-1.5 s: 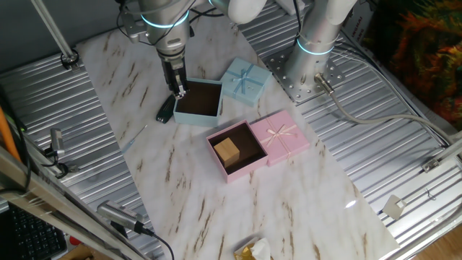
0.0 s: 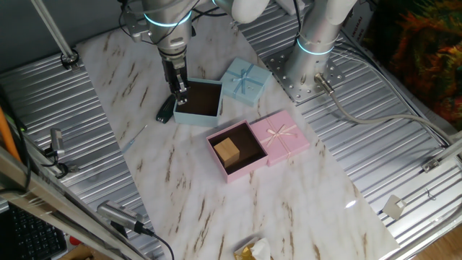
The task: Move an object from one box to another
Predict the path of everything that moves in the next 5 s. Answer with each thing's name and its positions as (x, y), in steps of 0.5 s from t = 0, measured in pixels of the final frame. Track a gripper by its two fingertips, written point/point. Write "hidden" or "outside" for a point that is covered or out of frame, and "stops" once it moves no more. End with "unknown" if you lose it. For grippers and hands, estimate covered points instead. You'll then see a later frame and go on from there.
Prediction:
gripper: (180, 102)/(176, 92) (182, 108)/(177, 97) (196, 128)/(185, 109) (209, 133)/(193, 108) (209, 133)/(191, 109) (209, 133)/(191, 110) (209, 131)/(192, 112) stops

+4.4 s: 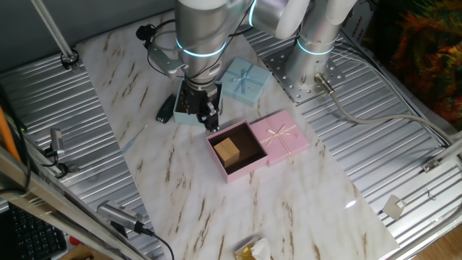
gripper: (209, 131)/(191, 113) (209, 131)/(191, 113) (206, 130)/(195, 115) (215, 137)/(203, 118) (225, 142)/(213, 122) (232, 142)/(219, 123) (236, 148)/(220, 123) (235, 151)/(219, 127) stops

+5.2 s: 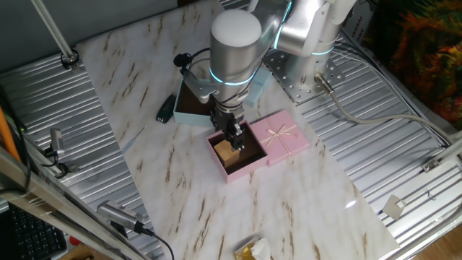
gripper: (235, 149)/(218, 130) (234, 149)/(220, 130) (241, 159)/(228, 139) (245, 162)/(231, 143) (241, 158)/(227, 139) (242, 158)/(227, 140) (242, 155)/(226, 138) (240, 154)/(224, 137) stops

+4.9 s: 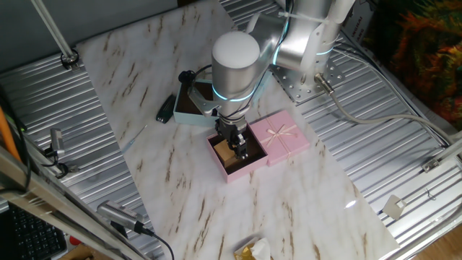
wooden block: (227, 152) (227, 152) (227, 152) (227, 152) (227, 152) (227, 152) (227, 152) (226, 152) (227, 147) (228, 137) (215, 111)
gripper: (238, 157)/(224, 139) (238, 157)/(223, 140) (238, 157)/(224, 140) (238, 157)/(224, 140) (238, 157)/(224, 140) (236, 156)/(226, 143) (236, 156)/(226, 143) (235, 156)/(225, 143) (237, 152)/(227, 138) (240, 140)/(231, 125) (225, 112)/(215, 98)

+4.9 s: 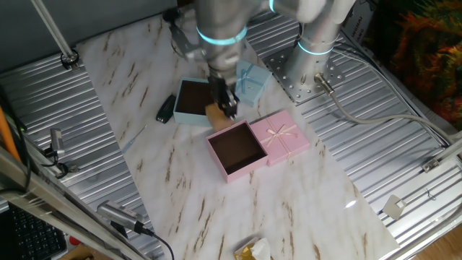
wooden block: (219, 116) (200, 94) (197, 91) (195, 91) (194, 92) (195, 92) (195, 93) (195, 93) (196, 95) stops
gripper: (228, 118)/(219, 104) (209, 95)/(200, 83) (204, 91)/(196, 79) (202, 93)/(196, 80) (200, 94)/(196, 81) (200, 95)/(196, 82) (200, 96)/(197, 83) (200, 97)/(197, 84) (200, 98)/(197, 85) stops

